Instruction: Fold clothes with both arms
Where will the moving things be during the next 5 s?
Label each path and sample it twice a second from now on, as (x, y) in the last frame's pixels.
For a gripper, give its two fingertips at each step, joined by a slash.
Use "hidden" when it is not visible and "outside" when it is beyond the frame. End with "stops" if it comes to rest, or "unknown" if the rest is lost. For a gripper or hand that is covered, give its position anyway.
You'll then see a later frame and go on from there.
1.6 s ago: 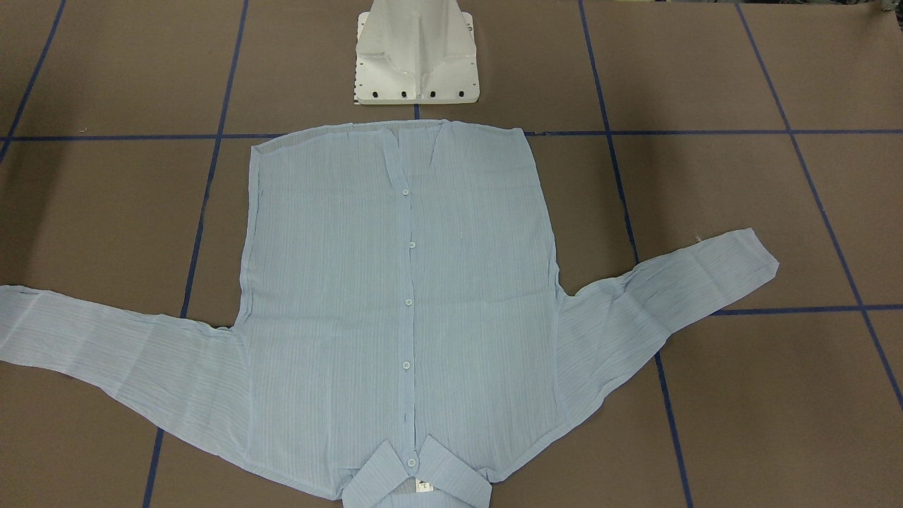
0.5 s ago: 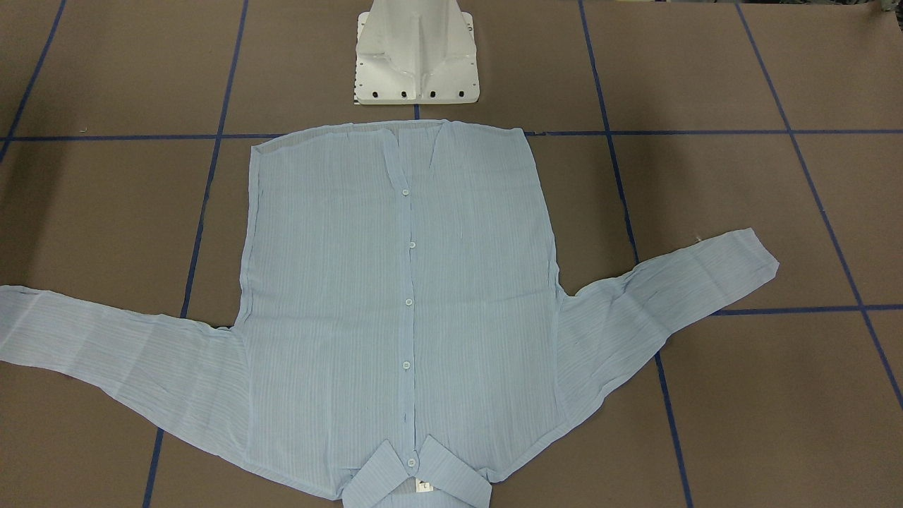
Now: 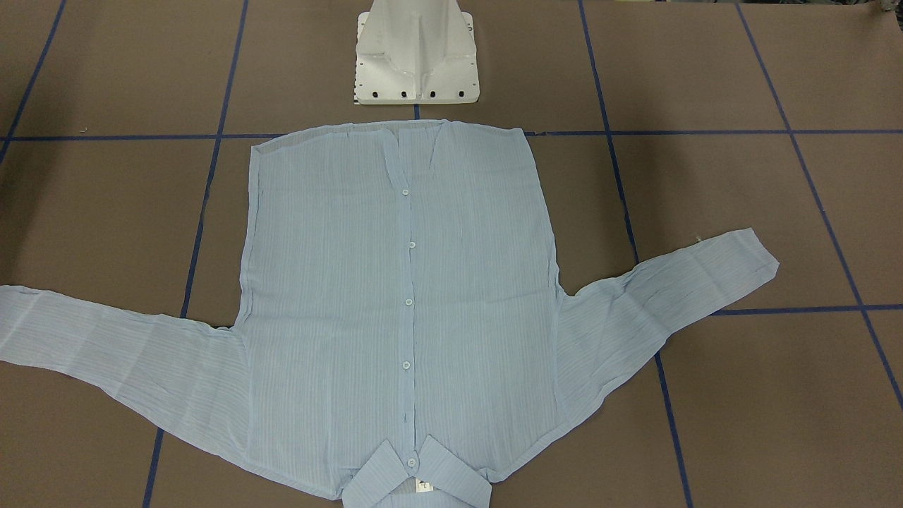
light blue button-up shirt: (398, 312) (398, 312) (398, 312) (398, 312) (398, 312) (397, 312) (397, 312) (398, 312) (404, 311) (411, 311) (417, 310)
robot's right gripper: outside outside outside outside (7, 296)/outside (10, 296)/outside (11, 299)/outside (1, 301)/outside (20, 287)/(18, 288) (156, 296)/(154, 297) (333, 312)/(330, 313)

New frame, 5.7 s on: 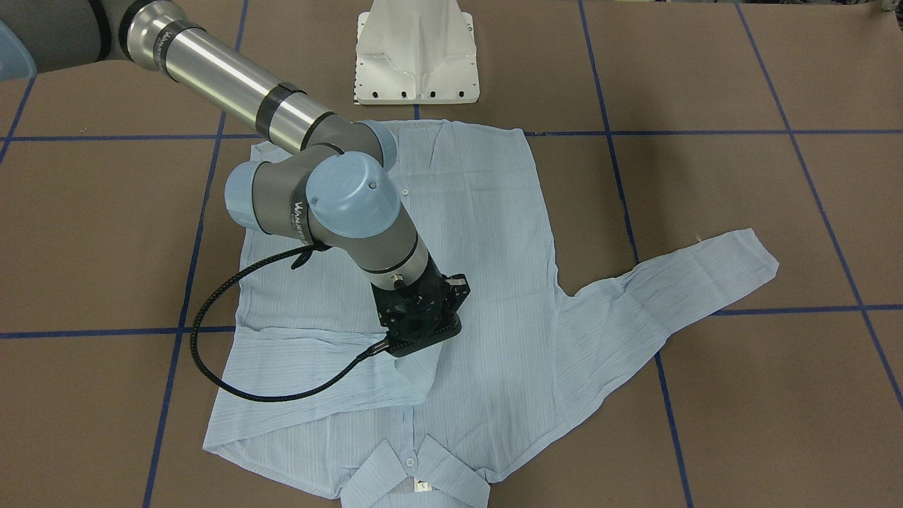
robot's left gripper: outside outside outside outside/(898, 215) (846, 225)/(808, 229) (813, 253)/(774, 256) (795, 260)/(761, 261) (788, 260)/(759, 261) stops
robot's right gripper: (440, 326)/(438, 327) (492, 315)/(471, 324) (528, 295)/(475, 312) (406, 291)/(345, 301) (213, 273)/(141, 290) (161, 263)/(88, 282) stops

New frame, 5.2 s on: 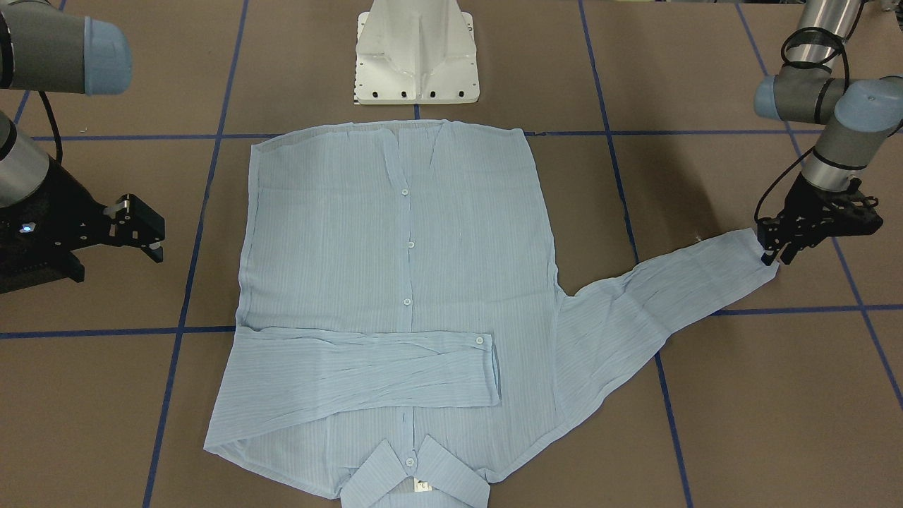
light blue button-up shirt: (423, 309) (423, 309) (423, 309) (423, 309) (420, 309) (412, 309) (403, 309) (396, 309) stops
robot's left gripper: (782, 263)/(764, 264) (780, 263)/(762, 264) (777, 264)/(761, 265) (764, 262)/(763, 262) (729, 244)/(729, 244) (642, 233)/(642, 233) (512, 195)/(512, 195) (460, 245)/(460, 245) (377, 295)/(377, 295) (325, 326)/(324, 326) (302, 316)/(301, 316)
robot's right gripper: (158, 257)/(86, 275) (157, 257)/(85, 275) (156, 257)/(84, 275) (155, 257)/(83, 275) (137, 246)/(67, 262) (107, 221)/(39, 234) (81, 206)/(17, 219) stops

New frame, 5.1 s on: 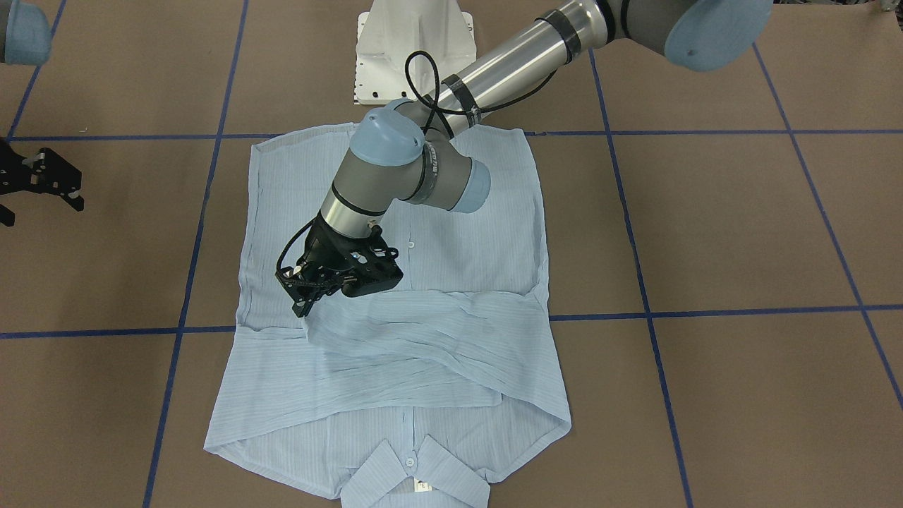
robot's left gripper: (299, 314)/(299, 314) (293, 300)/(279, 302) (299, 266)/(255, 267) (390, 224)/(340, 220) (462, 175)/(410, 166) (485, 168)/(433, 157) (487, 170)/(436, 160) (487, 169)/(436, 159) (487, 167)/(435, 157) (485, 159)/(433, 146) (486, 159)/(434, 147)
robot's right gripper: (80, 207)/(16, 221) (81, 206)/(18, 221) (88, 203)/(26, 216) (147, 191)/(93, 203) (241, 177)/(194, 185) (285, 154)/(242, 161) (270, 149)/(229, 153) (269, 152)/(243, 155) (263, 153)/(246, 155) stops

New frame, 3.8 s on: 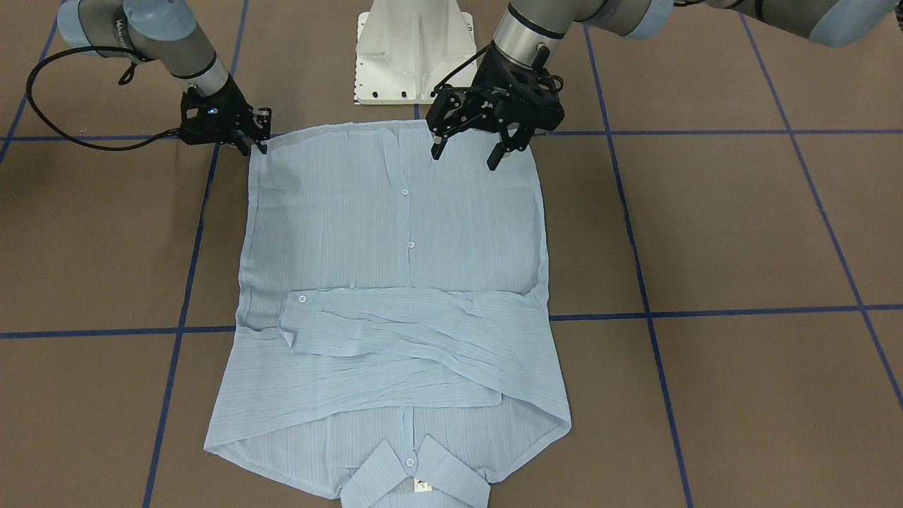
robot's left gripper: (487, 169)/(436, 158) (485, 160)/(433, 148) (485, 159)/(433, 146) (486, 159)/(434, 147) (486, 160)/(434, 148) (496, 165)/(445, 155) (521, 155)/(476, 153) (521, 129)/(483, 132) (529, 131)/(495, 137) (532, 141)/(504, 147) (528, 143)/(509, 147)

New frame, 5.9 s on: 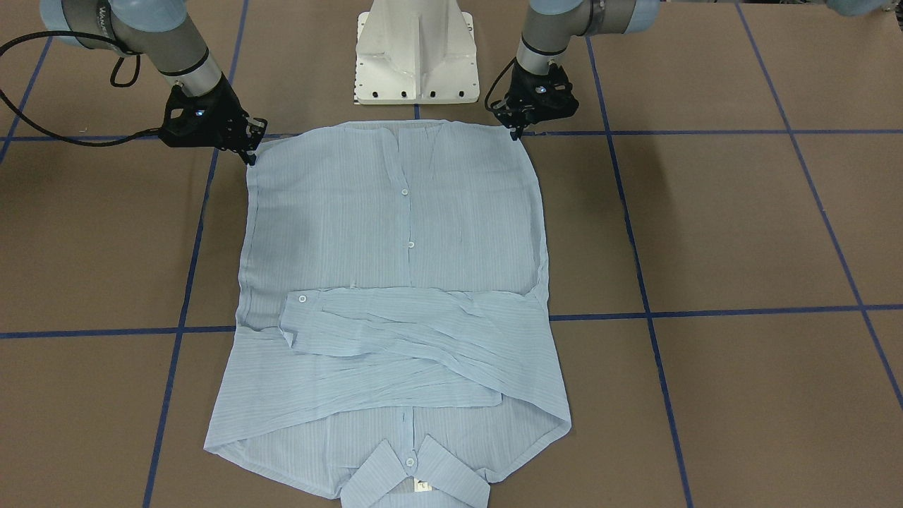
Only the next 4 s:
light blue button-up shirt: (394, 309) (394, 309) (394, 313) (394, 321) (394, 328) (394, 340) (394, 355) (395, 371) (395, 378)
robot's left gripper: (513, 138)/(513, 138) (516, 139)/(516, 139) (524, 146)/(524, 146) (526, 147)/(526, 147) (533, 158)/(533, 158) (564, 188)/(564, 188) (577, 259)/(577, 259) (600, 333)/(600, 333) (584, 382)/(583, 382)
robot's right gripper: (252, 163)/(252, 163) (247, 167)/(247, 167) (238, 170)/(238, 170) (224, 177)/(224, 177) (227, 187)/(227, 187) (225, 215)/(225, 215) (212, 289)/(212, 289) (195, 353)/(195, 353) (197, 380)/(197, 380)

